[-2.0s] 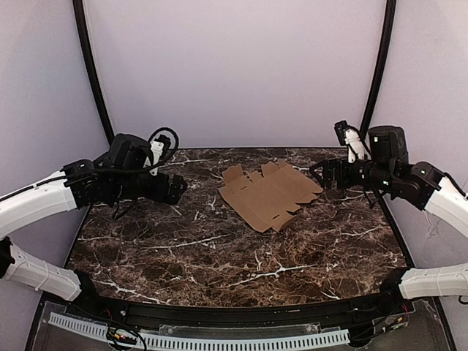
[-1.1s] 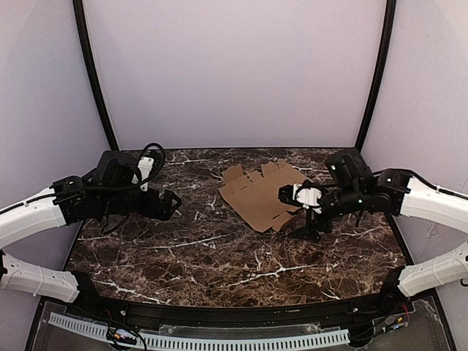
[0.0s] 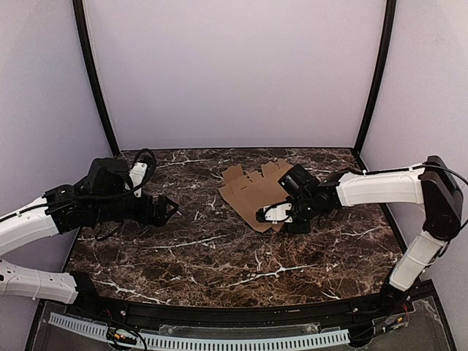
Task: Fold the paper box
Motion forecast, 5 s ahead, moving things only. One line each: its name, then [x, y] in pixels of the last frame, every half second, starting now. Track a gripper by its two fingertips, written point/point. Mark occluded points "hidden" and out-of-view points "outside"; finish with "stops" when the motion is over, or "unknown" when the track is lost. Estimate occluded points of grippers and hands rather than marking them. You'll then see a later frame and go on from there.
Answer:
brown cardboard box blank: [268, 195] [278, 187] [277, 196] [270, 228] [268, 233] [268, 233] [268, 233] [268, 232] [269, 231] [267, 237] [260, 244]
robot's left gripper: [151, 199]/[178, 207] [149, 198]/[177, 206] [143, 196]/[170, 203] [136, 195]/[164, 201] [140, 197]/[168, 203] [158, 213]/[184, 216] [184, 238]/[205, 228] [205, 247]/[222, 235] [216, 242]/[223, 237] [214, 245]/[215, 244] [203, 237]/[204, 237]
robot's right gripper: [286, 230]/[285, 217] [281, 222]/[281, 221] [255, 222]/[255, 222] [227, 230]/[227, 230] [213, 219]/[221, 215] [250, 179]/[272, 169] [277, 186]/[302, 175] [289, 195]/[314, 185] [294, 198]/[320, 188] [295, 192]/[320, 182] [284, 191]/[307, 171]

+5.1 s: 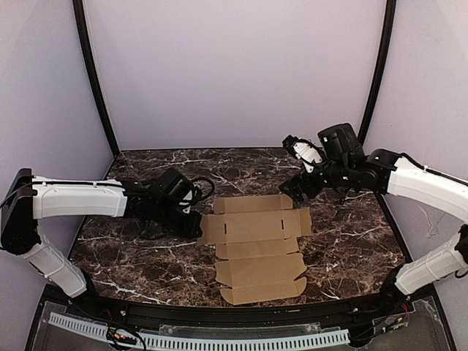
brown cardboard box blank: [257, 245] [246, 235] [244, 233] [241, 233] [242, 238] [239, 239] [233, 237] [233, 241] [230, 241] [224, 240] [219, 242]
robot's left gripper: [200, 234]/[201, 234] [190, 219]/[190, 220] [189, 216]/[190, 216] [189, 216]/[190, 216] [187, 216]/[190, 218] [184, 208]/[193, 212] [198, 186]/[199, 187] [192, 184]/[193, 184] [199, 192]/[200, 192] [204, 201]/[205, 201] [210, 201]/[210, 201]
robot's right gripper: [281, 189]/[302, 168] [269, 191]/[280, 175] [262, 193]/[267, 183] [261, 195]/[261, 195] [264, 201]/[264, 201] [263, 205]/[263, 205] [256, 205]/[256, 205] [256, 210]/[256, 210] [252, 210]/[252, 210] [247, 209]/[247, 209] [243, 213]/[243, 213]

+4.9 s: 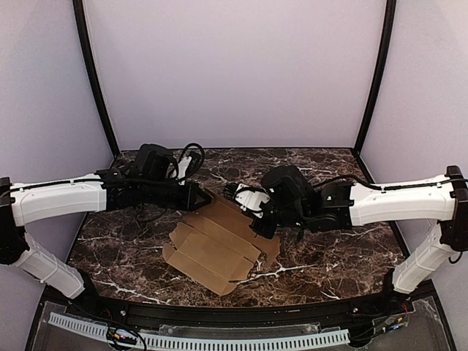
brown cardboard box blank: [219, 242] [220, 242] [224, 250] [225, 255] [223, 258] [224, 260] [223, 260] [224, 260] [224, 260] [228, 260] [234, 257]
robot's left gripper: [210, 201]/[210, 201] [204, 202]/[204, 202] [199, 213]/[199, 214] [191, 227]/[192, 227] [189, 232]/[190, 232] [190, 240]/[191, 240] [197, 240]/[198, 240] [200, 247]/[201, 247] [206, 252]/[207, 253] [207, 249]/[208, 249] [198, 215]/[200, 216]
robot's right gripper: [243, 213]/[243, 213] [246, 208]/[247, 208] [253, 217]/[253, 217] [254, 221]/[254, 221] [253, 224]/[253, 224] [254, 224]/[254, 224] [253, 224]/[254, 224] [253, 224]/[254, 224] [254, 225]/[254, 225] [256, 225]/[256, 225] [258, 221]/[258, 220]

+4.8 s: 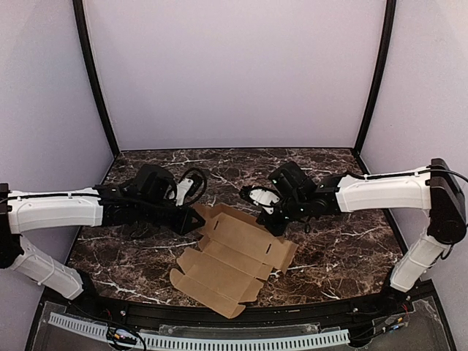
brown cardboard box blank: [233, 256] [237, 260] [239, 257] [241, 253] [241, 252] [241, 258] [243, 264] [244, 266] [244, 262] stops
robot's left gripper: [203, 223]/[204, 223] [178, 200]/[182, 202] [163, 212]/[177, 215] [176, 226]/[186, 229] [185, 228]/[193, 231] [191, 232]/[198, 235] [191, 232]/[197, 236] [181, 221]/[189, 225] [181, 232]/[188, 234] [188, 231]/[194, 232] [189, 237]/[194, 239]

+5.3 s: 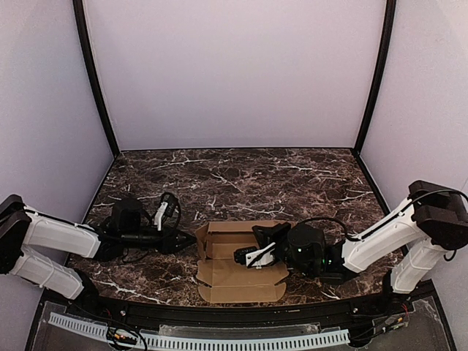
brown cardboard box blank: [242, 260] [242, 260] [241, 263] [238, 266] [235, 267] [232, 266] [230, 266] [230, 267] [234, 268] [241, 272] [244, 275]
robot's left gripper: [191, 238]/[195, 240] [195, 247]/[200, 249] [199, 243]/[205, 247] [203, 248]/[208, 252] [202, 247]/[209, 251] [201, 241]/[209, 245] [203, 238]/[206, 239] [209, 235]/[210, 236] [215, 229]/[216, 230] [235, 234]/[235, 236] [240, 236]/[241, 237]
robot's right gripper: [253, 229]/[253, 229] [253, 229]/[253, 229] [253, 232]/[253, 232] [249, 235]/[249, 234] [246, 235]/[246, 235] [243, 235]/[243, 234] [241, 231]/[241, 231] [232, 240]/[237, 221] [244, 223]/[255, 199] [254, 205]/[256, 203] [241, 215]/[241, 215]

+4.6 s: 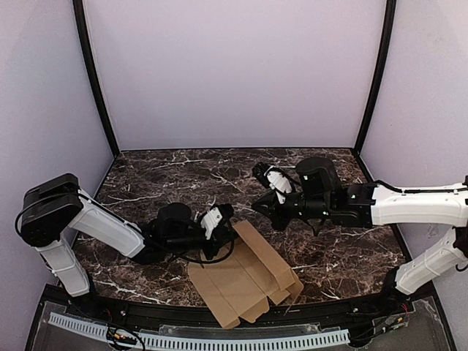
robot's left gripper: [237, 234]/[238, 235] [240, 237]/[241, 238] [240, 240]/[241, 242] [239, 240]/[241, 244] [239, 243]/[242, 248] [244, 239]/[247, 244] [247, 241]/[248, 242] [245, 240]/[248, 244] [241, 242]/[243, 246] [242, 244]/[243, 246] [231, 231]/[233, 232]
robot's right gripper: [252, 207]/[252, 207] [241, 217]/[241, 217] [238, 228]/[238, 228] [235, 232]/[235, 232] [235, 231]/[235, 231] [235, 232]/[235, 232] [235, 233]/[235, 233] [235, 234]/[236, 234] [236, 234]/[236, 234] [236, 234]/[236, 234] [244, 228]/[250, 224]

